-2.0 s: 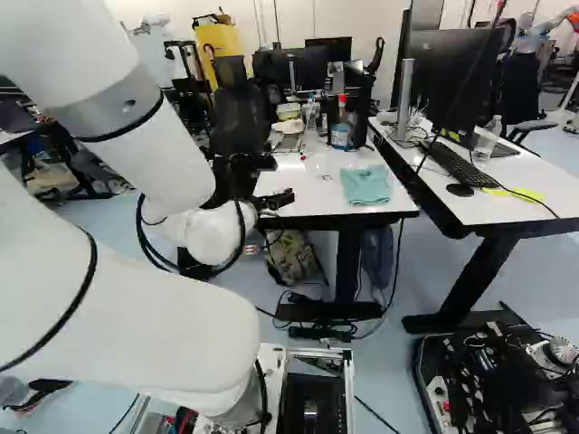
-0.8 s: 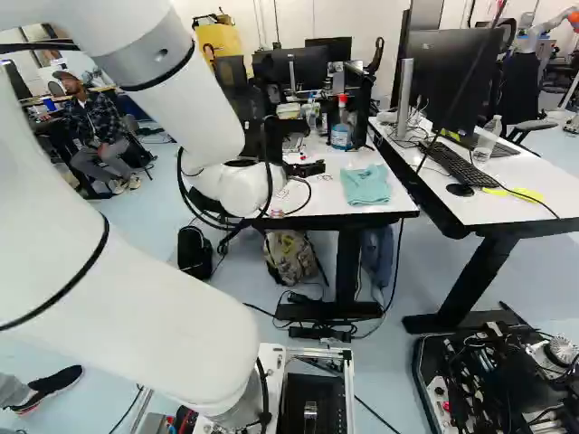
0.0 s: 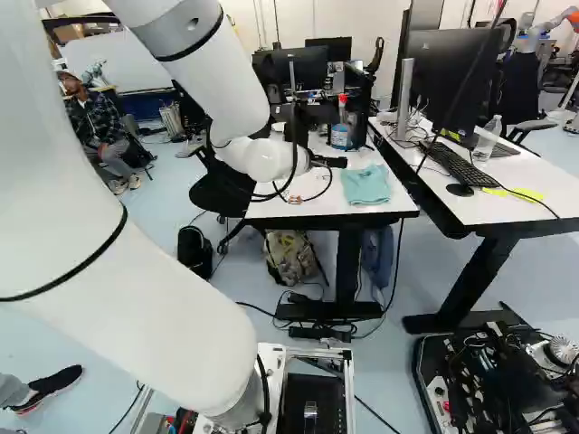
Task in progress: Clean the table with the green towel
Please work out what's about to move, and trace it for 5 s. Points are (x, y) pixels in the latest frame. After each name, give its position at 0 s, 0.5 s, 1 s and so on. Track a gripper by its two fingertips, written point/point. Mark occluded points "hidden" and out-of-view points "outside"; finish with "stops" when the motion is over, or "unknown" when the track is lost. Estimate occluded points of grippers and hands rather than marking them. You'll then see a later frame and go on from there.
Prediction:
robot's right gripper: (305, 166)/(343, 170) (317, 169)/(354, 175) (325, 171)/(363, 178) (332, 171)/(370, 180) (342, 169)/(378, 178) (351, 165)/(388, 174) (351, 167)/(387, 176) (351, 176)/(386, 185) (350, 183)/(384, 193) (354, 185)/(381, 193) (365, 190)/(369, 191)

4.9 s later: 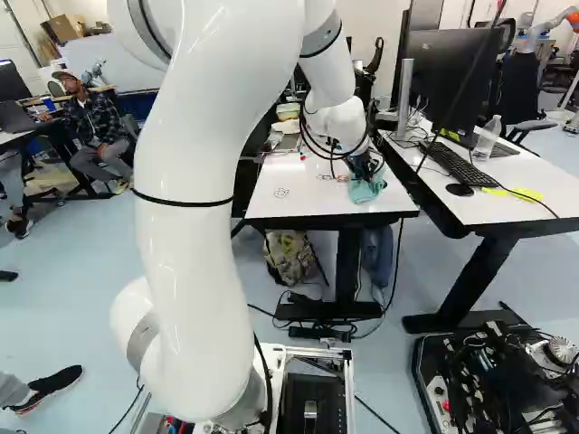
green towel: (365, 184) (365, 183) (357, 179) (348, 176) (345, 175) (341, 174) (341, 179) (341, 179) (341, 179) (335, 180) (328, 178)
robot's right gripper: (364, 189)/(370, 191) (366, 184)/(370, 185) (360, 176)/(364, 176) (346, 175)/(350, 176) (340, 170)/(343, 171) (340, 172)/(343, 172) (339, 180)/(343, 180) (339, 181)/(342, 181) (338, 184)/(341, 185) (332, 184)/(335, 185) (319, 184)/(322, 184)

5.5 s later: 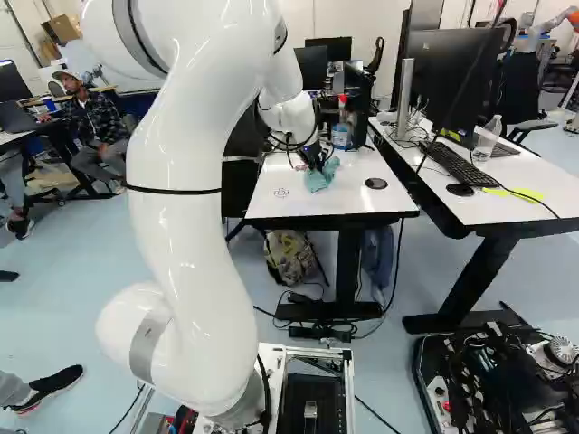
green towel: (321, 175) (329, 173) (341, 175) (346, 178) (343, 180) (332, 178) (324, 180) (326, 184) (328, 182) (327, 184) (323, 191)
robot's right gripper: (319, 179)/(322, 179) (330, 177)/(333, 178) (342, 177)/(345, 178) (349, 181)/(352, 182) (341, 184)/(345, 185) (329, 181)/(332, 182) (319, 183)/(323, 183) (326, 185)/(330, 186) (328, 180)/(331, 181) (326, 184)/(329, 184) (321, 189)/(325, 190)

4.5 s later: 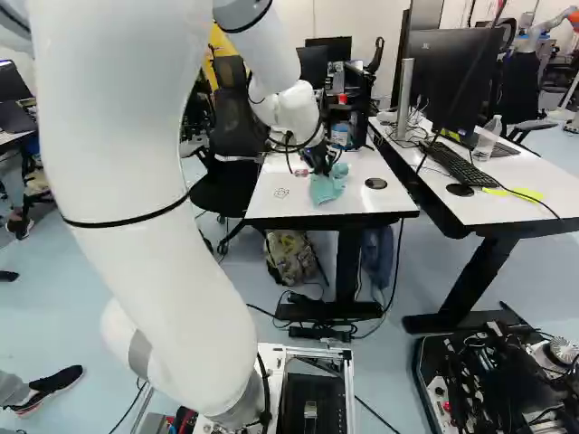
green towel: (327, 184) (323, 191) (321, 192) (318, 192) (314, 191) (308, 187) (306, 188) (304, 188) (302, 189) (301, 190) (297, 191)
robot's right gripper: (326, 184)/(329, 184) (321, 189)/(325, 190) (319, 191)/(323, 192) (317, 191)/(321, 192) (310, 190)/(314, 191) (304, 186)/(308, 187) (299, 184)/(302, 185) (299, 190)/(303, 190) (299, 190)/(302, 191) (298, 195)/(301, 195) (295, 196)/(298, 196)

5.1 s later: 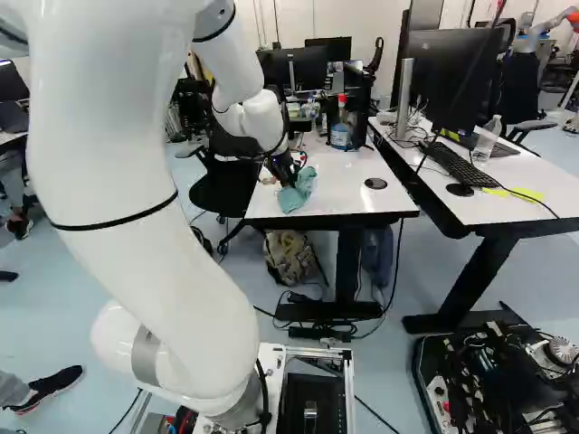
green towel: (296, 191) (283, 193) (274, 190) (278, 184) (288, 185) (298, 187) (299, 193) (290, 194) (282, 191) (284, 186) (294, 185)
robot's right gripper: (292, 196)/(295, 197) (278, 199)/(282, 199) (270, 196)/(273, 196) (275, 189)/(279, 189) (288, 189)/(291, 189) (299, 191)/(302, 191) (299, 198)/(303, 198) (289, 200)/(293, 201) (279, 196)/(282, 196) (283, 189)/(286, 189) (295, 188)/(298, 188)

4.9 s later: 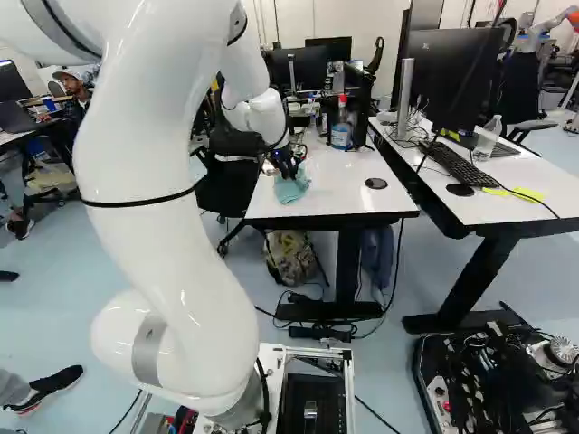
green towel: (291, 184) (304, 186) (316, 188) (316, 188) (317, 184) (325, 180) (338, 176) (352, 173) (365, 172) (371, 175) (370, 178)
robot's right gripper: (293, 188)/(296, 188) (305, 187)/(308, 187) (316, 189)/(319, 190) (316, 189)/(320, 190) (316, 185)/(320, 186) (323, 178)/(327, 178) (337, 175)/(340, 176) (350, 172)/(354, 173) (364, 170)/(367, 171) (368, 169)/(378, 171) (357, 164)/(389, 172)

